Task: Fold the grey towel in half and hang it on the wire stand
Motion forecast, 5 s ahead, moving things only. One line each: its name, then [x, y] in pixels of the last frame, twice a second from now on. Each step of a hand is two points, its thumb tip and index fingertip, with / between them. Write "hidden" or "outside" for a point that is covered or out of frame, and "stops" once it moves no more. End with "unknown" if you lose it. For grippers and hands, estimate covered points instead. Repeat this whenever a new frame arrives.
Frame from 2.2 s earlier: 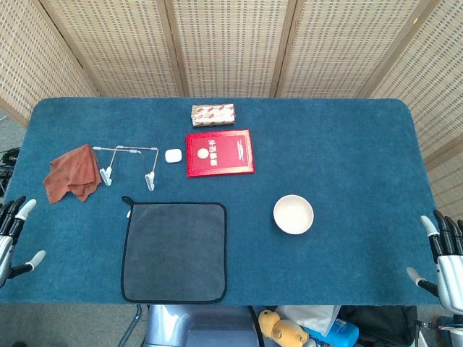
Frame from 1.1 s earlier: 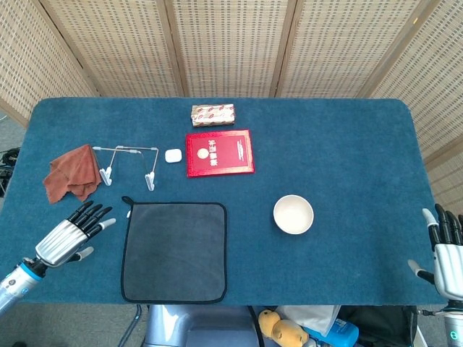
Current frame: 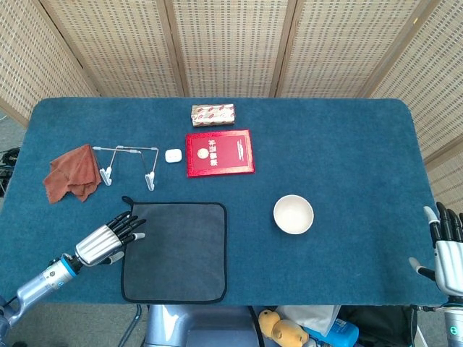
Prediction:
grey and blue towel: [175, 252] [175, 252] [176, 252] [176, 252] [177, 252] [178, 252] [178, 252] [181, 252] [187, 252] [194, 252] [197, 252]
left robot hand: [123, 254]/[144, 235] [124, 252]/[145, 235] [127, 250]/[145, 237] [129, 249]/[146, 239] [132, 247]/[145, 240] [136, 245]/[145, 241] [138, 244]/[143, 241] [149, 241]/[154, 240] [173, 242]/[178, 240] [195, 241]/[200, 240] [206, 243]/[211, 241]

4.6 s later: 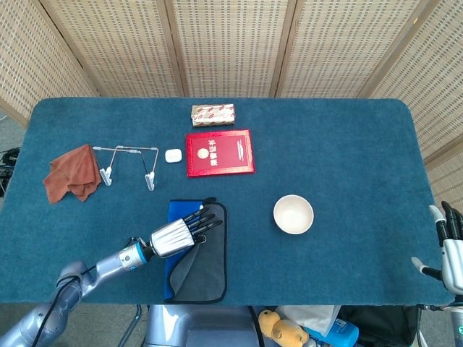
left robot hand: [200, 241]/[205, 239] [208, 243]/[212, 242] [214, 244]/[226, 239] [209, 239]/[235, 227] [192, 224]/[220, 205] [172, 209]/[194, 183] [171, 206]/[187, 180] [178, 210]/[190, 187] [179, 211]/[190, 191] [179, 213]/[188, 195] [178, 213]/[184, 199]

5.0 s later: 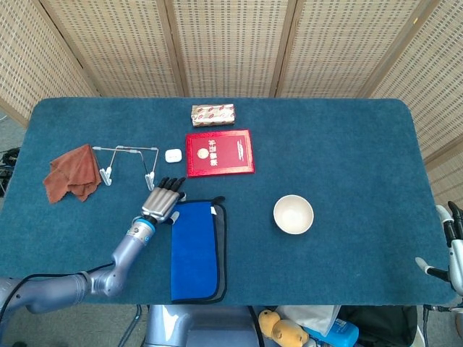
grey and blue towel: [199, 251] [198, 252] [198, 245] [195, 224] [188, 169] [165, 136] [138, 131] [119, 131] [111, 142] [106, 159] [106, 165]
left robot hand: [178, 213]/[184, 199] [176, 214]/[181, 203] [180, 205]/[184, 194] [179, 185]/[183, 174] [167, 146]/[170, 134] [140, 117]/[143, 105] [106, 114]/[108, 102] [80, 122]/[81, 110] [66, 144]/[68, 132] [61, 171]/[65, 160] [59, 183]/[65, 173]
right robot hand: [416, 258]/[437, 206] [416, 258]/[438, 206] [417, 258]/[439, 206] [417, 258]/[440, 205] [417, 257]/[439, 204] [414, 257]/[435, 204] [410, 258]/[428, 206] [408, 259]/[425, 206] [408, 260]/[426, 207] stops

